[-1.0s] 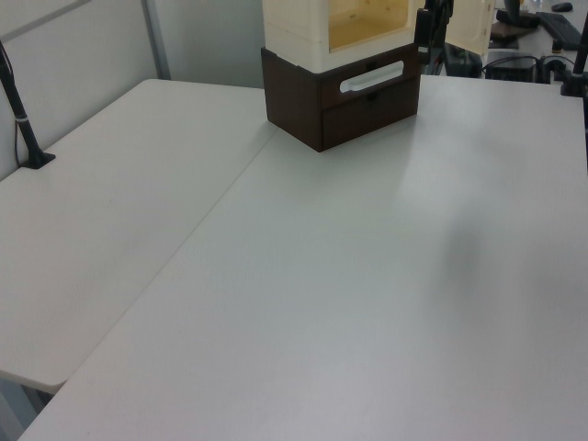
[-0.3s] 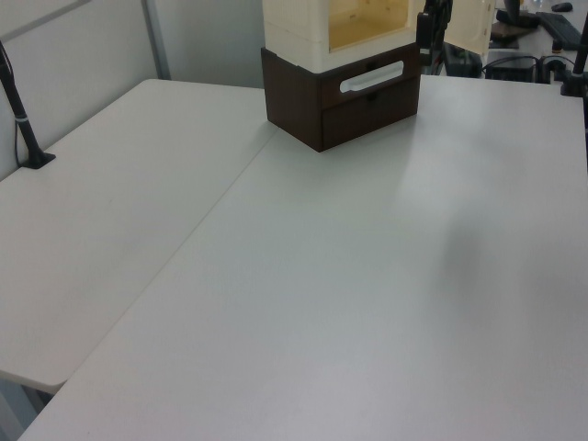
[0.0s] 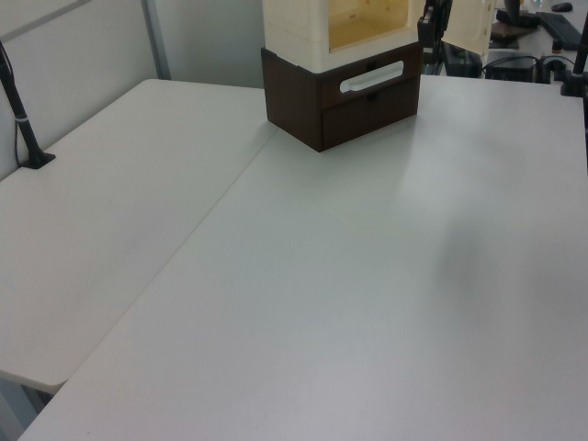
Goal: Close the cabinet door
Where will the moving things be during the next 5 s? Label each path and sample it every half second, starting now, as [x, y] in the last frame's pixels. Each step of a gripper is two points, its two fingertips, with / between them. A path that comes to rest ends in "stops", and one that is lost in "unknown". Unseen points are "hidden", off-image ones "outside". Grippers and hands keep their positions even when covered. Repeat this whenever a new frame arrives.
cream cabinet door: [452, 20] [452, 20] [452, 20] [452, 20] [448, 21] [432, 24] [411, 27] [378, 21] [375, 20] stops
gripper: [433, 55]/[429, 62] [439, 23]/[439, 24] outside outside outside outside outside outside outside outside outside

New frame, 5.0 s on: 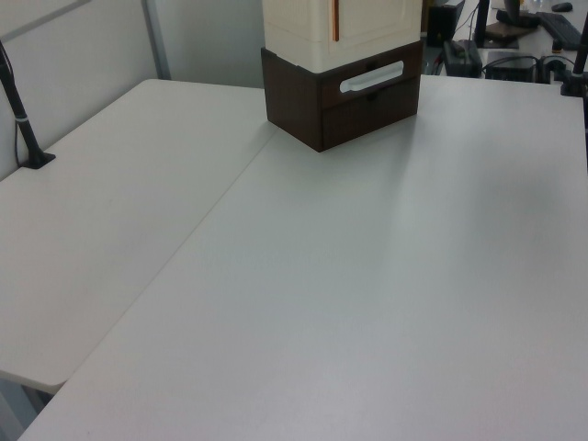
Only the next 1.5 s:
gripper: outside outside [376, 37]/[376, 37] [404, 68]/[404, 68]

